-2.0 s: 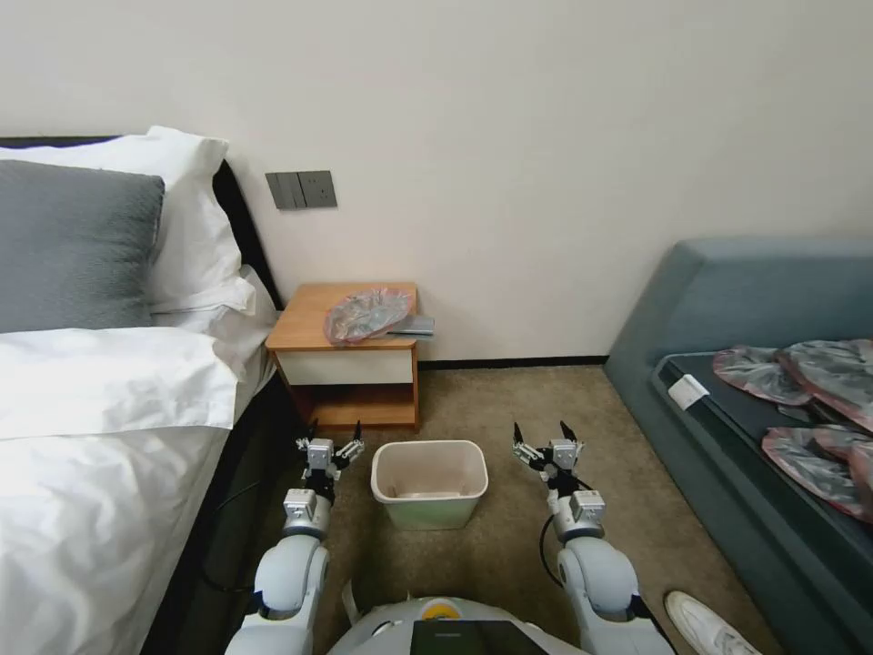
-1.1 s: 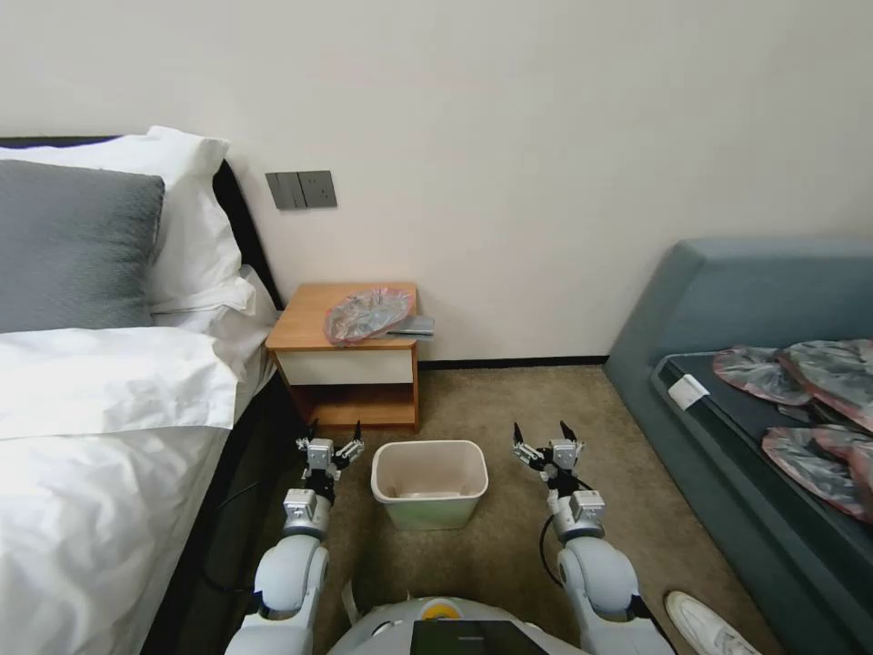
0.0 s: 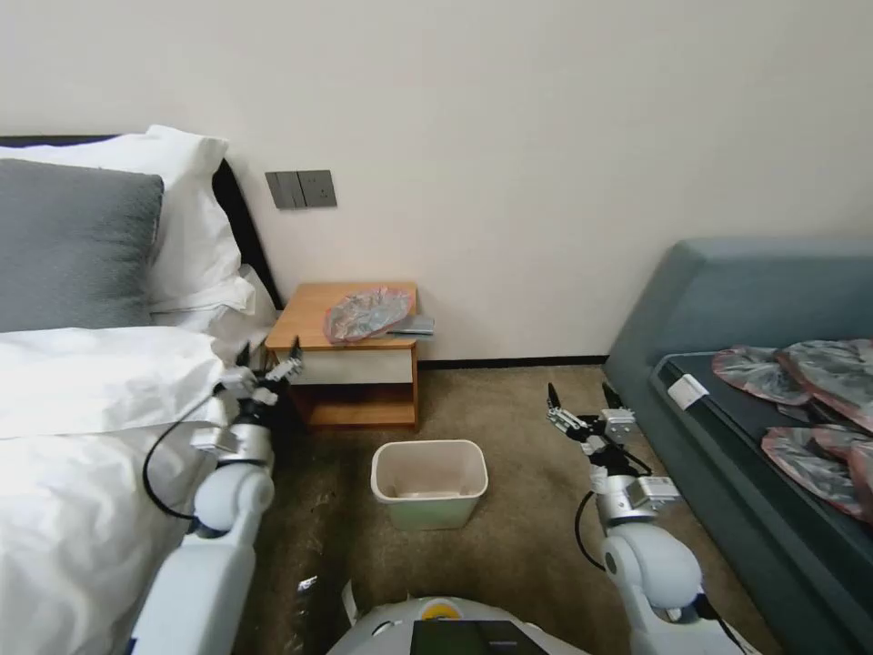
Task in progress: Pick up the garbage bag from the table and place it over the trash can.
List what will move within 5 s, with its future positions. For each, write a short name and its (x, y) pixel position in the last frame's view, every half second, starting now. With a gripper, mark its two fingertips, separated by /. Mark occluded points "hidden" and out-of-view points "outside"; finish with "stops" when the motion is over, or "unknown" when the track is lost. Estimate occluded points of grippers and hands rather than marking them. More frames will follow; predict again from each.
gray garbage bag with red rim: (374, 315) (374, 315) (374, 315) (374, 315) (374, 315) (374, 315) (374, 315) (375, 315) (368, 334) (367, 378) (376, 414)
left gripper: (248, 341)/(297, 336) (267, 359)/(308, 357) (275, 373)/(310, 372) (279, 376)/(312, 377) (283, 376)/(316, 377) (287, 379)/(319, 380) (291, 382)/(322, 382) (291, 382)/(323, 382) (274, 383)/(306, 382) stops
right gripper: (550, 382)/(603, 382) (528, 375)/(577, 370) (486, 350)/(524, 327) (450, 347)/(470, 316) (429, 348)/(439, 318) (424, 341)/(431, 321) (420, 334)/(423, 323) (421, 332)/(423, 327) (420, 336)/(421, 333) (424, 383)/(426, 381) (437, 415)/(437, 408)

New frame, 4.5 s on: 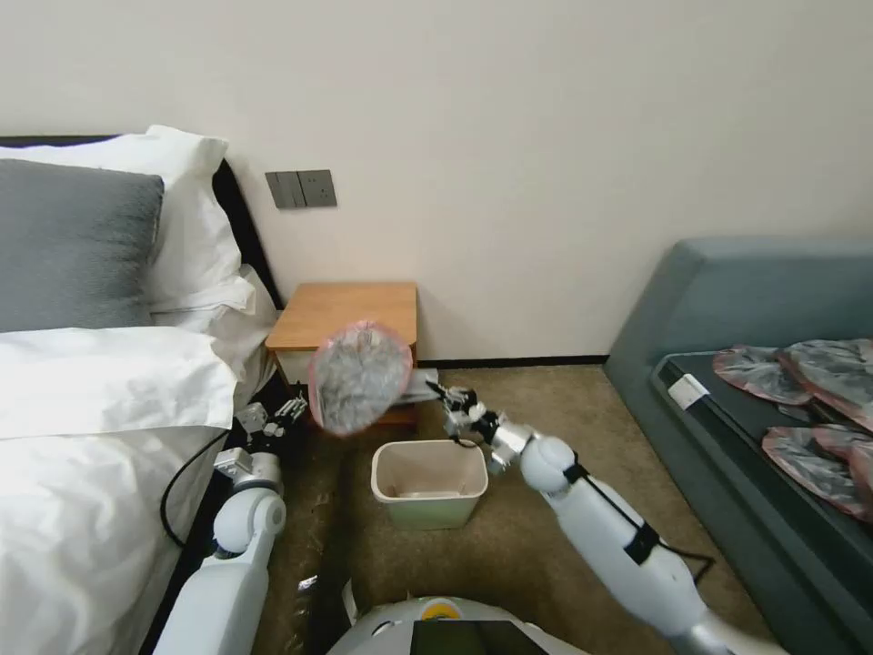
gray garbage bag with red rim: (367, 378) (376, 414) (385, 449) (392, 470) (397, 468) (401, 465) stops
left gripper: (270, 383)/(300, 381) (272, 381)/(303, 379) (274, 379)/(305, 378) (284, 381)/(317, 380) (307, 388)/(344, 389) (329, 396)/(370, 397) (375, 445)/(413, 444) (360, 454)/(391, 453) (359, 449)/(389, 452) (371, 460)/(392, 460) (383, 470)/(393, 469)
right gripper: (424, 383)/(426, 381) (437, 415)/(437, 408) (449, 447)/(449, 435) (462, 465)/(464, 446) (476, 460)/(485, 430) (490, 456)/(506, 415) stops

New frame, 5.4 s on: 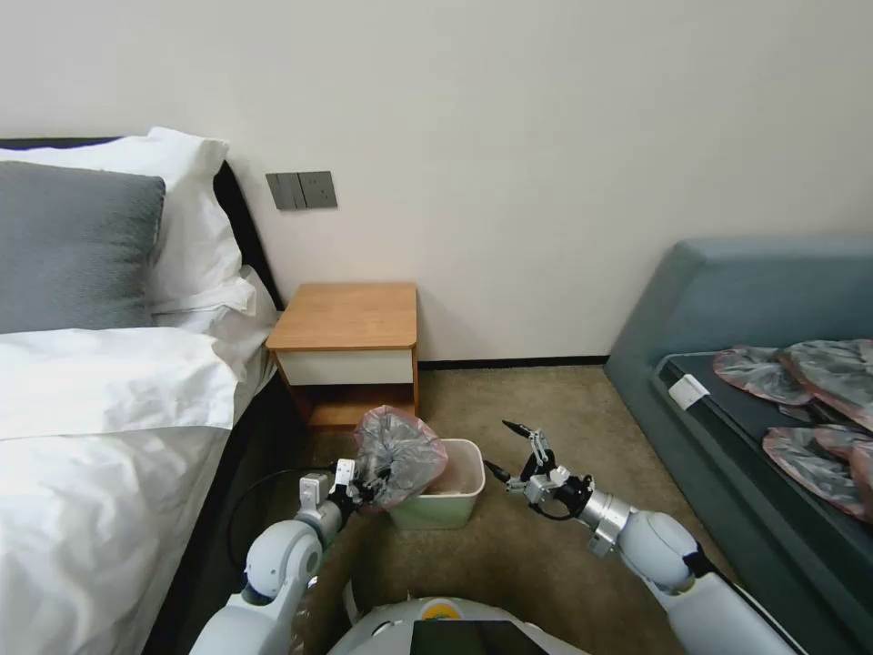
gray garbage bag with red rim: (400, 457) (401, 464) (394, 458) (387, 445) (379, 431) (377, 425) (374, 422) (374, 422) (376, 422) (382, 422) (398, 416)
pale green trash can: (427, 482) (428, 495) (420, 486) (416, 466) (411, 447) (410, 439) (406, 435) (407, 433) stops
left gripper: (386, 471)/(390, 469) (382, 472)/(386, 471) (377, 467)/(381, 465) (370, 451)/(374, 450) (363, 436)/(367, 435) (361, 427)/(365, 426) (359, 423)/(363, 421) (359, 422)/(363, 420) (360, 423)/(364, 421) (363, 424)/(367, 423) (352, 426)/(357, 426)
right gripper: (483, 460)/(502, 420) (483, 461)/(499, 422) (480, 456)/(498, 416) (459, 444)/(484, 407) (438, 433)/(471, 397) (417, 423)/(450, 390) (394, 412)/(423, 384) (393, 404)/(409, 388) (400, 399)/(406, 393) (411, 388)/(413, 386) (442, 390)/(445, 389)

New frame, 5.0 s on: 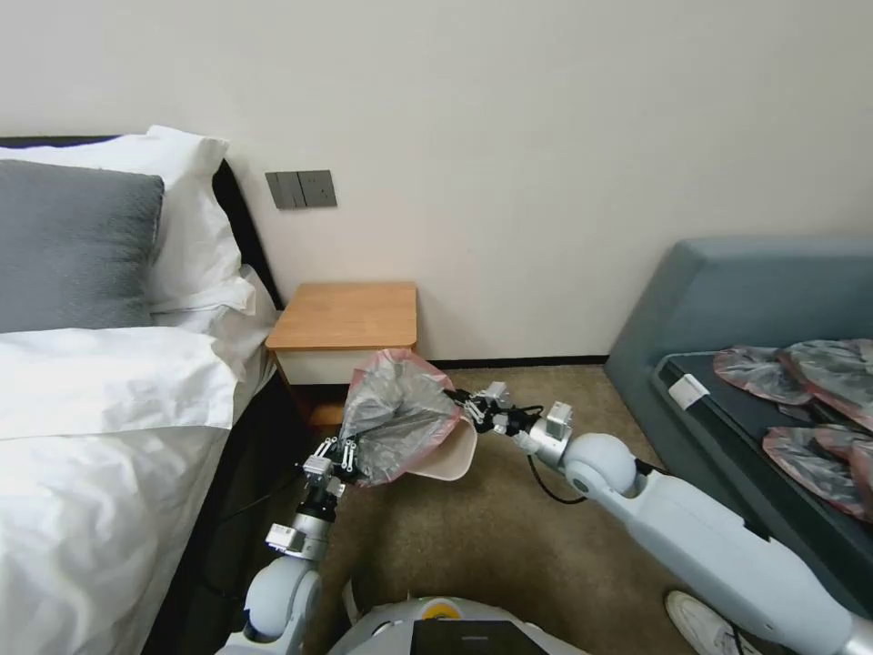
pale green trash can: (413, 433) (400, 422) (397, 416) (394, 416) (400, 422) (407, 423) (411, 421) (402, 418) (393, 416) stops
left gripper: (352, 426)/(357, 426) (336, 416)/(341, 418) (348, 419)/(353, 420) stops
right gripper: (442, 390)/(445, 389) (468, 398)/(471, 397) (469, 409)/(477, 398) (458, 403)/(488, 368) (443, 393)/(473, 357) (446, 385)/(475, 350) (456, 381)/(485, 349) (445, 390)/(479, 361) (434, 399)/(474, 373) (427, 411)/(466, 384) (434, 435)/(451, 394)

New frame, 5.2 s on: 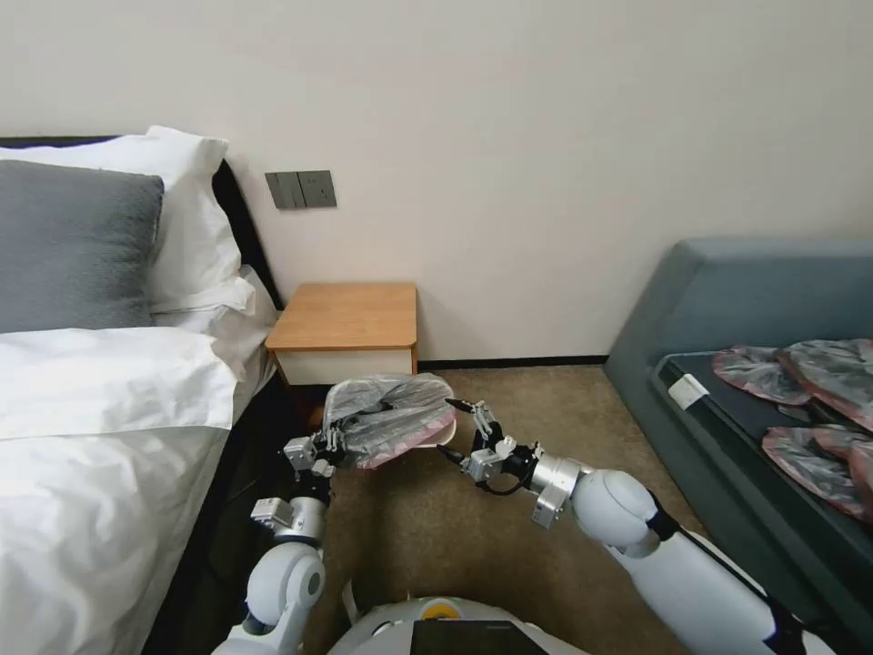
right gripper: (436, 445)/(445, 398) (440, 440)/(444, 392) (444, 435)/(443, 385) (441, 427)/(435, 390) (435, 415)/(430, 403) (429, 416)/(429, 413) (429, 437)/(431, 434) (433, 456)/(434, 453) (430, 465)/(433, 454) (418, 497)/(432, 463) (444, 401)/(477, 394)

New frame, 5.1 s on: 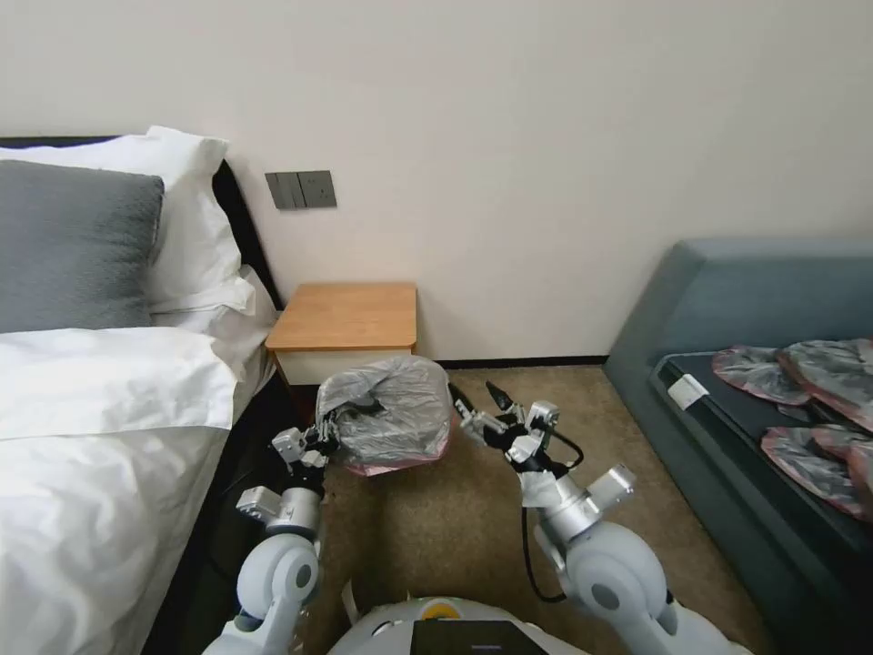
gray garbage bag with red rim: (385, 415) (387, 412) (389, 409) (391, 407) (393, 406) (395, 405) stops
pale green trash can: (383, 405) (385, 403) (387, 400) (389, 397) (390, 398) (392, 398) (394, 397) stops
right gripper: (449, 382)/(486, 381) (447, 380)/(472, 378) (444, 378)/(458, 375) (442, 375)/(445, 372) (446, 374)/(449, 372) (451, 373)/(453, 371) (453, 371)/(456, 368) (451, 367)/(457, 366) (450, 365)/(459, 364) (457, 366)/(461, 363) (460, 367)/(464, 364)

